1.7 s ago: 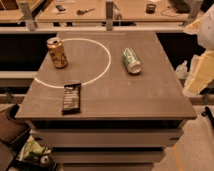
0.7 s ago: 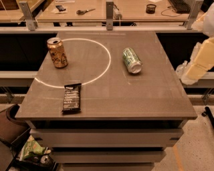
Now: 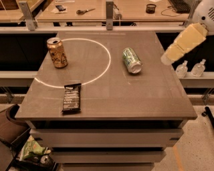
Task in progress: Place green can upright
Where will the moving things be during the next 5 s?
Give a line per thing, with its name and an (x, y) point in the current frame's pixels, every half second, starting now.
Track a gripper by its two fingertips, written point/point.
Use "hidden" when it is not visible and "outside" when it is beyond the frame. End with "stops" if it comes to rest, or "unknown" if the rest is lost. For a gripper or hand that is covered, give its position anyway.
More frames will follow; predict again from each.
robot gripper: (164, 61)/(196, 30) (150, 52)/(191, 33) (141, 45)/(186, 35) (135, 42)/(180, 35) (128, 42)/(172, 35) (122, 43)/(164, 37) (118, 45)/(160, 39) (116, 47)/(158, 41) (115, 49)/(156, 43) (114, 52)/(155, 46) (112, 55)/(153, 48)

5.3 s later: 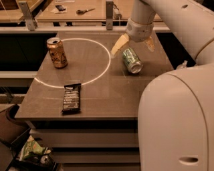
green can: (132, 60) (132, 60) (132, 60) (132, 60) (131, 60) (131, 60) (130, 60) (137, 58) (145, 52) (155, 45) (165, 37)
robot gripper: (112, 57)/(153, 51) (112, 59)/(152, 52) (114, 60)/(147, 54) (119, 61)/(142, 55) (121, 61)/(138, 56) (121, 61)/(137, 56) (120, 61)/(136, 55) (127, 57)/(142, 52) (135, 50)/(148, 45) (145, 41)/(154, 34) (155, 33)/(160, 24)

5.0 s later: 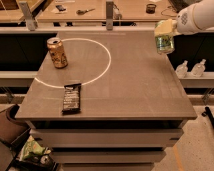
green can: (165, 37) (165, 33) (166, 29) (162, 26) (152, 24) (147, 26) (144, 29) (140, 33) (138, 38) (136, 43) (136, 49)
robot gripper: (155, 33)/(160, 24) (156, 30)/(161, 21) (156, 27)/(162, 18) (153, 25)/(159, 15) (143, 26)/(149, 14) (139, 27)/(145, 16) (136, 30)/(142, 19) (133, 34)/(139, 24) (131, 39)/(136, 29) (130, 43)/(134, 34) (130, 48)/(134, 40)

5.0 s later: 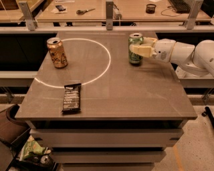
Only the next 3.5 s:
robot gripper: (130, 48)/(134, 40) (130, 49)/(135, 41) (130, 49)/(135, 42) (130, 49)/(135, 42) (130, 49)/(135, 42) (129, 50)/(134, 42) (128, 51)/(133, 42) (127, 58)/(136, 38)

